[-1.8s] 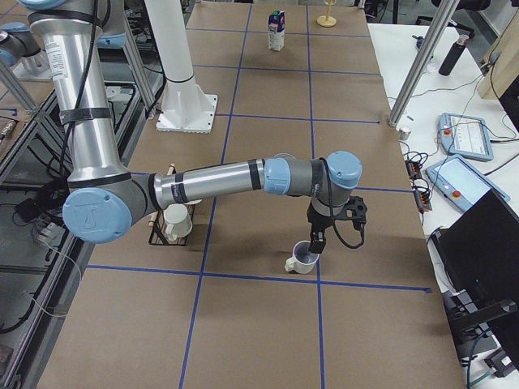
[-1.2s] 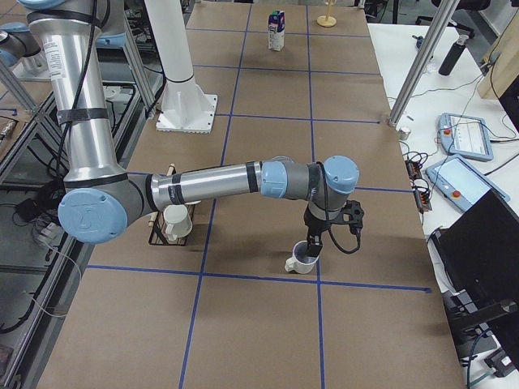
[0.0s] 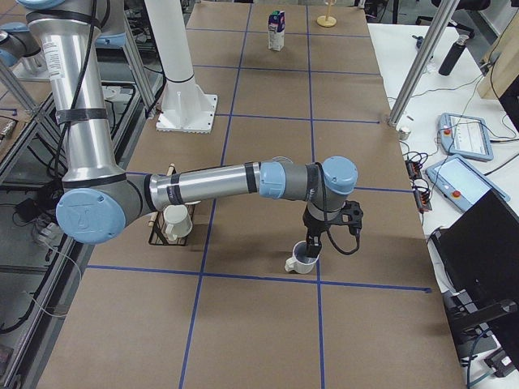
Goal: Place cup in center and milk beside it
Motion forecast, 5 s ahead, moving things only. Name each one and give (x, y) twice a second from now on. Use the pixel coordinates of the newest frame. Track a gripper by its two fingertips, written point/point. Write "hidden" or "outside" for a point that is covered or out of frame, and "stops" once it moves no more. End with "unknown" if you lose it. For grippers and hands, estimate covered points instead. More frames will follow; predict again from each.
white mug: (302, 258) (302, 258) (302, 258) (302, 258) (302, 258) (302, 257) (299, 249) (330, 203) (328, 171) (321, 142) (314, 112)
robot's right gripper: (308, 226)/(308, 253) (312, 229)/(313, 256) (318, 247)/(323, 274) (317, 244)/(323, 270) (309, 246)/(315, 271) (306, 249)/(311, 269) (308, 253)/(308, 255) (337, 212)/(337, 213) (350, 148)/(350, 149) (333, 109)/(333, 109) (319, 105)/(319, 106)

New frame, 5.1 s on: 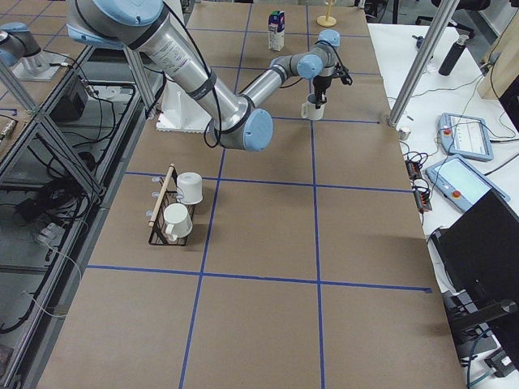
robot's left gripper: outside/(292, 0) outside/(293, 1) outside/(295, 0) outside outside/(284, 3) (280, 5)/(274, 12) (279, 9)/(272, 16) (279, 14)/(271, 21) (278, 17)/(271, 24) (277, 20)/(270, 26) (276, 23)/(272, 26)
robot's right gripper: (318, 107)/(318, 107) (313, 113)/(313, 114) (312, 114)/(313, 118) (323, 99)/(326, 113) (334, 106)/(335, 123) (336, 127)/(338, 145) (335, 134)/(336, 152) stops

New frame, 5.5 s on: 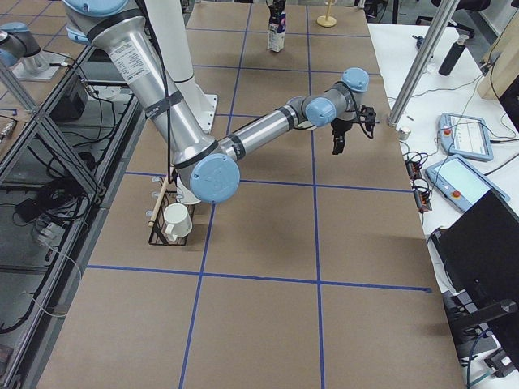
blue and white milk carton: (277, 32) (301, 37) (309, 60) (315, 85) (314, 89) (312, 92) stops
robot's left gripper: (286, 22)/(283, 25) (305, 24)/(303, 27) (312, 54)/(312, 58) (316, 74)/(316, 78) (314, 82)/(315, 86) (313, 78)/(315, 86) (308, 53)/(310, 61) (306, 26)/(307, 34) (304, 7)/(302, 16) (301, 9)/(301, 16) (301, 4)/(302, 11)
robot's right gripper: (334, 135)/(334, 154) (330, 136)/(331, 155) (327, 139)/(327, 158) (326, 140)/(327, 159) (326, 140)/(326, 159) (325, 140)/(326, 159) (323, 147)/(324, 166) (325, 170)/(327, 189) (328, 198)/(329, 220) (317, 225)/(317, 251) (312, 235)/(310, 261)

